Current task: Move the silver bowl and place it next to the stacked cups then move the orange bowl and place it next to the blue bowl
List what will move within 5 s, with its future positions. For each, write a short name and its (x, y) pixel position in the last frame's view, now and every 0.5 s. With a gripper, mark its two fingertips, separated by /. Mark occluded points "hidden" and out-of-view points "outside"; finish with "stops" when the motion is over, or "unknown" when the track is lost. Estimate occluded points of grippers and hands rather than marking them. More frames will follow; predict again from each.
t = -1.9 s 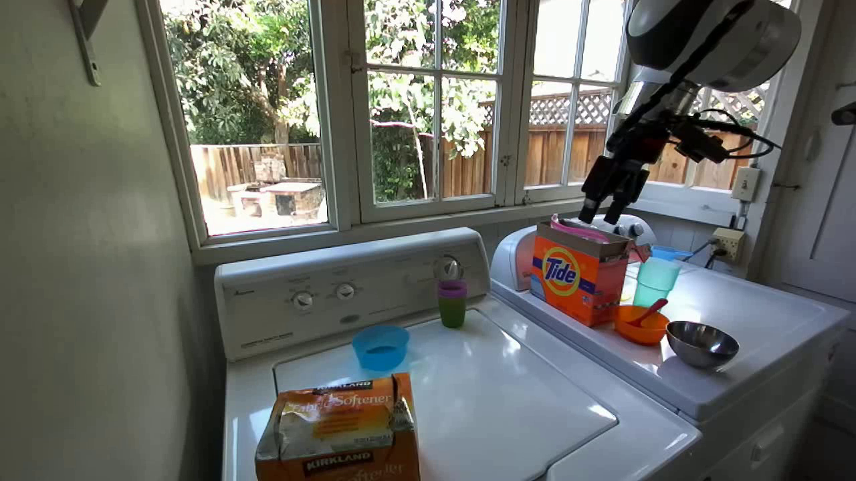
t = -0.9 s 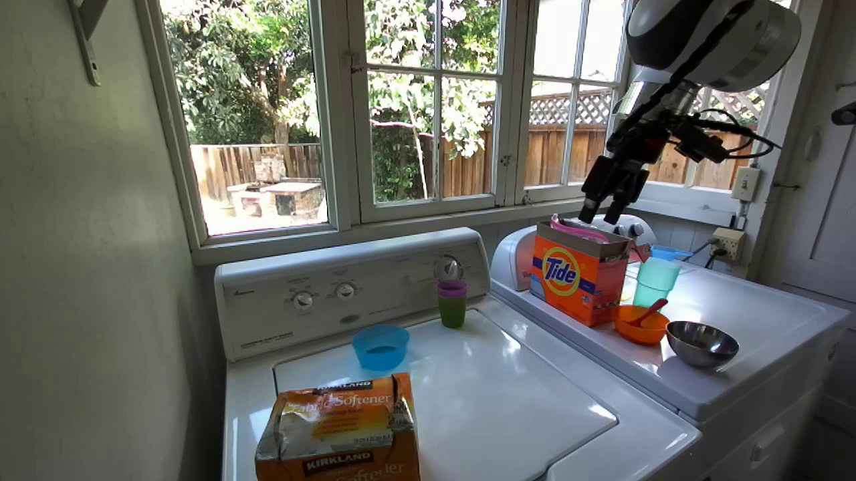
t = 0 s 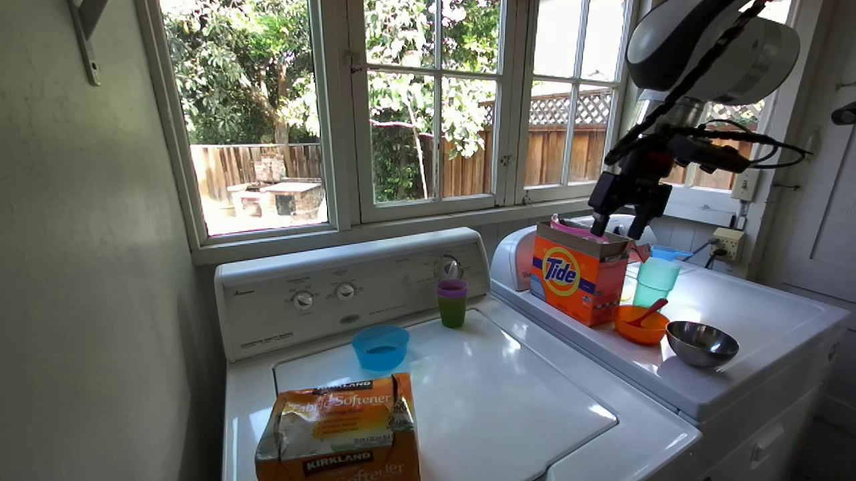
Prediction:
gripper: (632, 239)/(598, 237) (663, 273)/(628, 277) (698, 313)/(666, 324) (716, 338)/(684, 351) (700, 327)/(666, 338) (630, 273)/(604, 287) (633, 276)/(606, 289) (646, 284)/(621, 300) (677, 321)/(651, 337) (680, 325)/(653, 340) (694, 337)/(667, 352)

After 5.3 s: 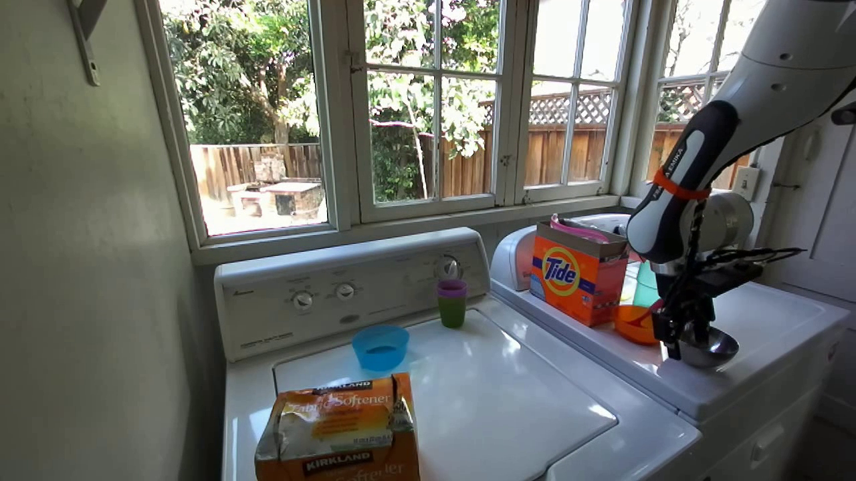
silver bowl: (701, 345) (704, 346) (696, 341) (683, 334) (680, 325) (656, 311) (590, 289) (545, 286) (538, 290) (522, 309) (507, 325)
gripper: (701, 343)/(676, 358) (695, 355)/(685, 361) (689, 352)/(687, 353) (675, 348)/(674, 349) (664, 333)/(664, 334) (662, 327)/(661, 328) (593, 304)/(593, 306) (554, 302)/(555, 303) (549, 304)/(551, 306) (527, 317)/(528, 319) (521, 340)/(523, 342)

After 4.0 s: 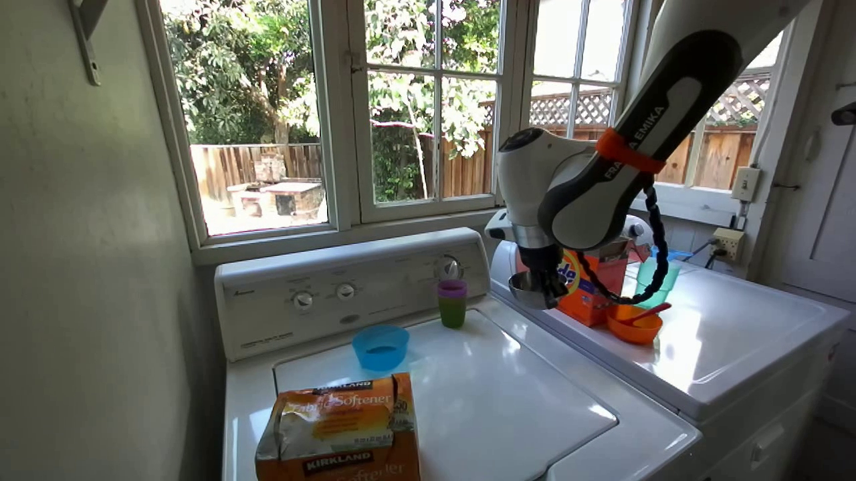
silver bowl: (538, 290) (522, 309) (507, 325) (494, 329) stops
gripper: (549, 304)/(551, 306) (527, 317)/(528, 319) (521, 340)/(523, 342) (504, 341)/(505, 343) (498, 344)/(499, 346) (493, 342)/(500, 351) (485, 331)/(504, 356) (517, 321)/(532, 353) (557, 325)/(567, 359) (579, 332)/(579, 362) (635, 341)/(620, 361)

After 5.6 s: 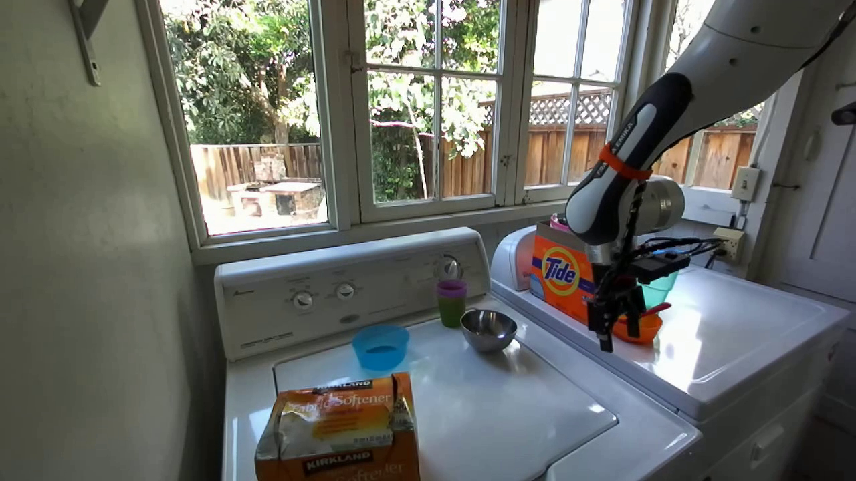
orange bowl: (634, 323) (634, 323) (634, 323) (635, 325) (637, 326) (635, 327) (614, 322) (595, 313) (574, 304) (525, 293) (487, 290)
pink spoon: (643, 315) (643, 315) (643, 315) (645, 317) (649, 318) (649, 320) (630, 314) (611, 304) (589, 295) (535, 282) (496, 279)
gripper: (633, 337)/(609, 351) (645, 313)/(632, 335) (636, 311)/(629, 334) (633, 325)/(630, 340) (633, 336)/(632, 337) (631, 337)/(631, 338) (607, 334)/(607, 335) (591, 322)/(591, 323) (572, 314)/(572, 315) (521, 305)/(521, 306) (492, 306)/(493, 308)

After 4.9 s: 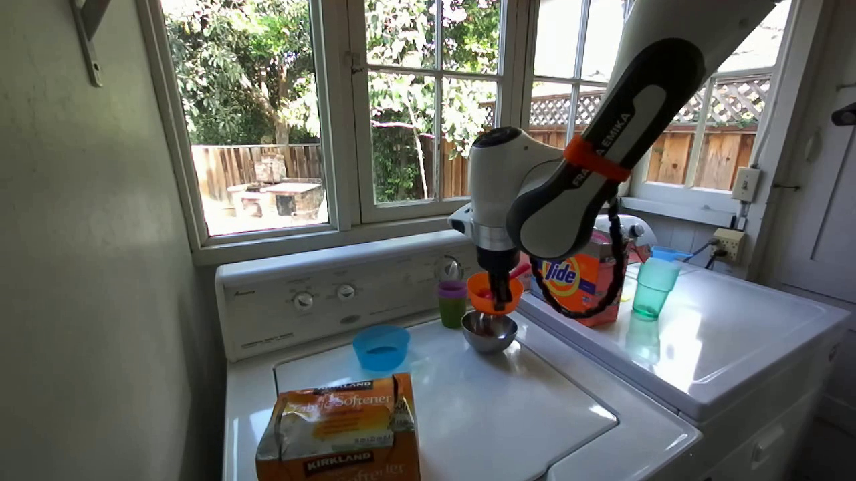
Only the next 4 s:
orange bowl: (495, 293) (466, 284) (450, 286) (427, 313) (420, 351) (431, 368) stops
pink spoon: (503, 281) (477, 273) (460, 274) (436, 301) (429, 339) (441, 355) stops
gripper: (498, 307)/(498, 308) (474, 298)/(475, 299) (454, 300)/(455, 301) (438, 324)/(439, 326) (431, 369)/(432, 370) (441, 385)/(442, 386) (437, 375)/(445, 395) (448, 334)/(458, 378) (495, 338)/(496, 388)

